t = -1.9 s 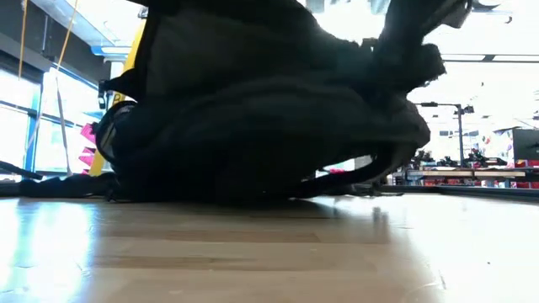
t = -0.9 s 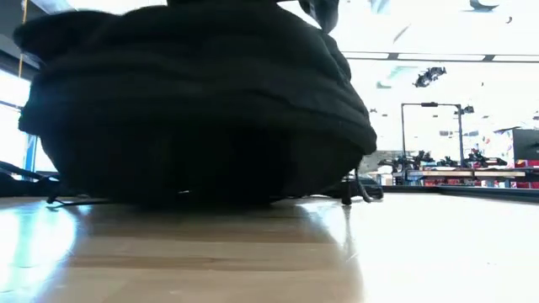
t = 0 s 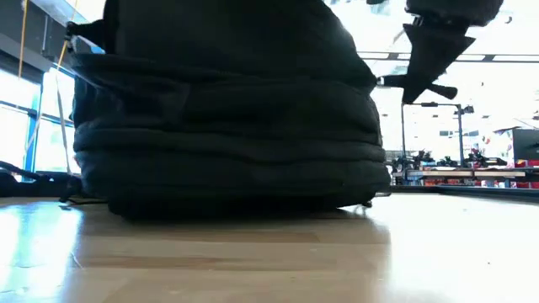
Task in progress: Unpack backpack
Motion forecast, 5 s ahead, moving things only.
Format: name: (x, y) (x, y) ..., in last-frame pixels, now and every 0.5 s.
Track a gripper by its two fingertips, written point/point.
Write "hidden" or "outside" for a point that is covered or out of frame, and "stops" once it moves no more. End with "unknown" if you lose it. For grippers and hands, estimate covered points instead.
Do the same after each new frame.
black backpack: (226, 111) (191, 107) (168, 106) (163, 109) (154, 112) (132, 116) (119, 114) (120, 114) (118, 119) (119, 121) (145, 116)
right gripper: (404, 103)/(411, 103) (317, 99)/(328, 102) (267, 101)/(279, 105) (271, 110)/(283, 114) (276, 118)/(289, 122) (276, 120)/(289, 125) (226, 134)/(239, 141) (227, 139)/(239, 145) (295, 145)/(304, 146) (323, 98)/(329, 97) (313, 84)/(326, 86)

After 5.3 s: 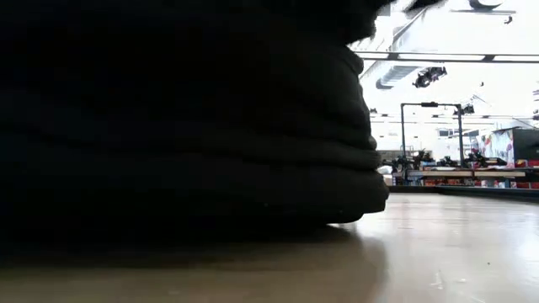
black backpack: (160, 114) (195, 112) (194, 114) (185, 113) (173, 118) (173, 135) (206, 123) (235, 118) (240, 118) (240, 118) (248, 126)
left gripper: outside outside outside outside outside outside outside outside outside (275, 126)/(285, 114) (164, 135)/(177, 126)
right gripper: (307, 76)/(324, 80) (345, 88)/(366, 97) outside outside (261, 29)/(271, 29) outside (254, 13)/(264, 13) (268, 35)/(276, 34) (273, 32)/(282, 30) (276, 21)/(285, 19) (289, 38)/(297, 36)

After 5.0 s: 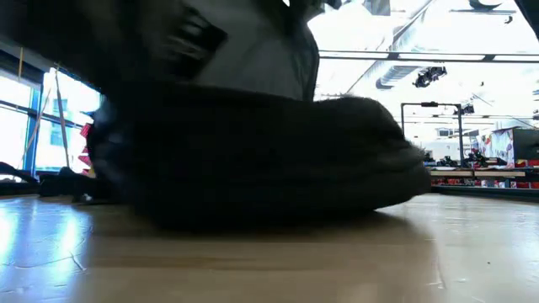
black backpack: (248, 126) (198, 114) (190, 111) (199, 105) (204, 104) (206, 106) (211, 105) (219, 101) (227, 90) (224, 100) (225, 114)
left gripper: (164, 135)/(177, 126) (84, 97)/(97, 88) outside outside outside outside outside outside outside outside outside
right gripper: (289, 38)/(297, 36) (261, 46)/(274, 46) outside outside outside outside outside outside outside outside outside

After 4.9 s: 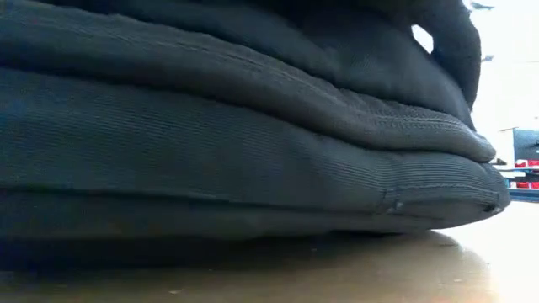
black backpack: (227, 114) (216, 115) (205, 116) (195, 116) (190, 117) stops
pink device with coiled cable: hidden hidden hidden hidden hidden (302, 7) (344, 59) (416, 145) (453, 177) (438, 179) (412, 184)
right gripper: outside outside outside (287, 122)/(311, 126) (282, 104)/(303, 108) (285, 40)/(307, 41) (331, 57)/(350, 54) (402, 144)/(415, 139) (434, 180)/(446, 171) (411, 151)/(427, 149) (365, 136)/(385, 139)

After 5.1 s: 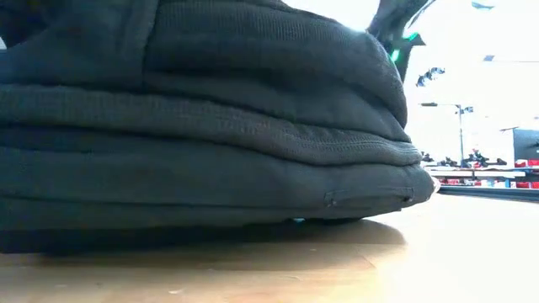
black backpack: (187, 116) (184, 104) (173, 107) (168, 116) (168, 127) (153, 131) (124, 133) (107, 140) (109, 150) (108, 151) (104, 155)
white mesh pouch with red trim: hidden hidden hidden hidden (232, 38) (250, 34) (285, 26) (332, 27) (351, 44) (297, 59) (304, 70)
left gripper: outside outside outside (103, 44)/(111, 36) (109, 59)/(117, 50) outside outside outside outside (174, 66)/(185, 57) (179, 99)/(190, 91)
right gripper: (358, 135)/(379, 139) (330, 99)/(355, 103) (284, 94)/(309, 98) (245, 86)/(265, 88) outside outside outside outside outside outside outside

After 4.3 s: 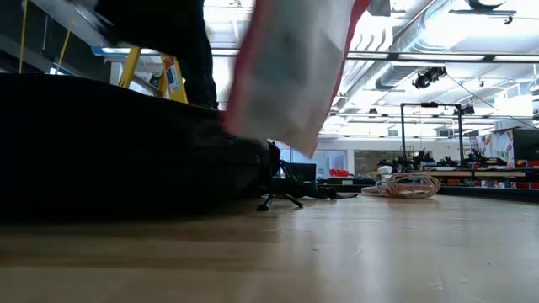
black backpack: (109, 150) (106, 154) (102, 157) stops
white mesh pouch with red trim: (295, 55) (302, 66) (309, 78) (342, 90) (366, 122) (387, 159) (398, 185) (394, 192) (389, 193) (382, 192) (374, 191)
left gripper: (173, 55)/(184, 46) (178, 88)/(188, 80) (183, 121)/(193, 113) (188, 83)/(195, 74) (222, 82)/(227, 73) (262, 96)/(267, 86) (290, 104)/(294, 94) (300, 102)/(305, 92) (314, 95)/(319, 85) (320, 92)/(325, 82) (320, 92)/(325, 82)
right gripper: outside outside outside outside outside outside (526, 153)/(537, 156) outside (425, 177)/(480, 222) (403, 176)/(440, 216) (388, 174)/(409, 209)

